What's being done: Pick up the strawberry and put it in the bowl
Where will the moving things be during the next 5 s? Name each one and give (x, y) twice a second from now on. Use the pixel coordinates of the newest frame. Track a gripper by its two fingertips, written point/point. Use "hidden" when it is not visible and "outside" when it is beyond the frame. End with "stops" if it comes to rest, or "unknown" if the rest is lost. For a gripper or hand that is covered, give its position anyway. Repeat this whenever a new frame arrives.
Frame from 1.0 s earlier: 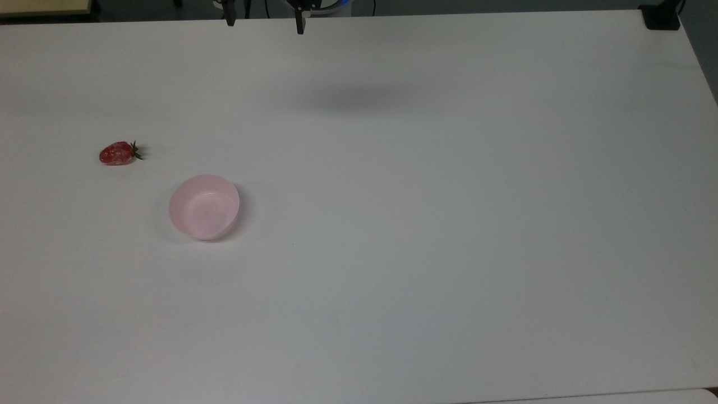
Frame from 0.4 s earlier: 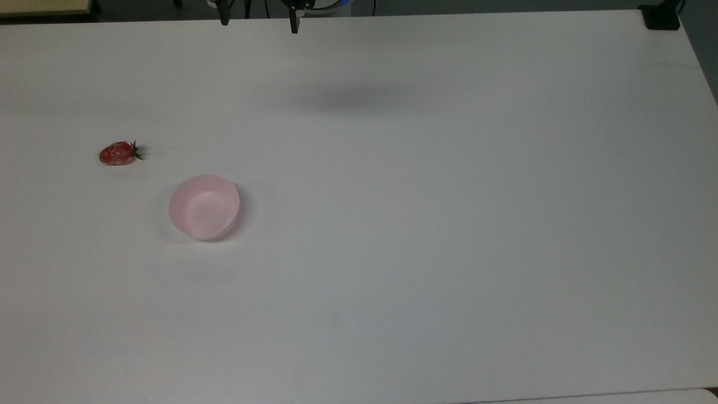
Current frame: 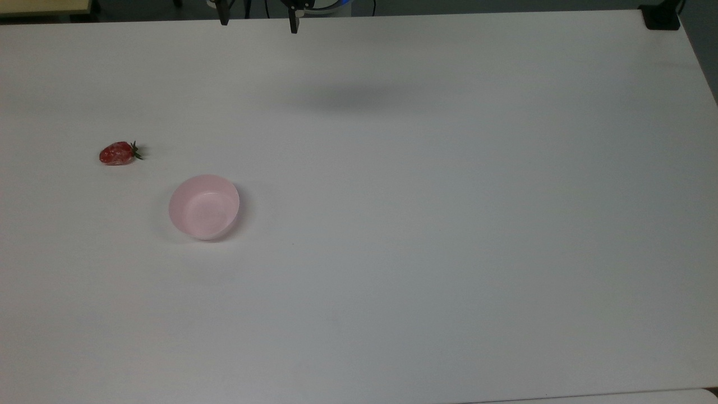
red strawberry: (120, 154) (120, 154) (120, 154) (120, 154) (120, 154) (119, 152) (125, 156) (122, 159) (152, 171) (188, 187) (200, 201)
gripper: (228, 21)/(292, 28) (185, 19)/(247, 29) (120, 35)/(169, 55) (87, 68)/(111, 102) (102, 112)/(106, 150) (110, 136)/(111, 169) (122, 157)/(123, 172) (116, 162)/(118, 177) (139, 173)/(142, 187) (189, 192)/(195, 206) (194, 197)/(202, 215)

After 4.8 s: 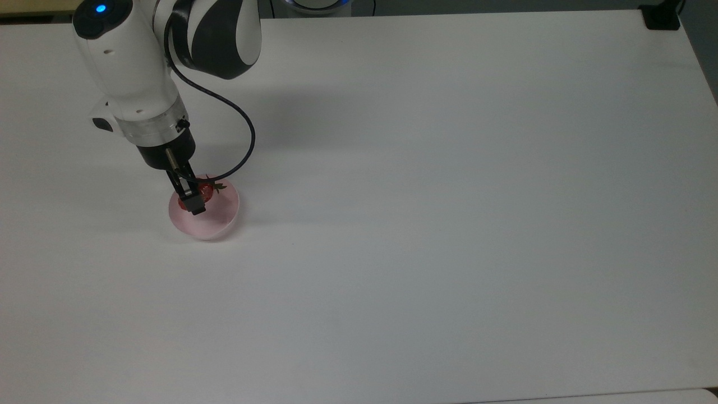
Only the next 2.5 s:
red strawberry: (200, 194) (200, 212) stops
gripper: (194, 198)/(199, 212) (190, 190)/(203, 220) (180, 147)/(199, 184) (205, 74)/(237, 109) (215, 31)/(266, 56) (218, 26)/(280, 39)

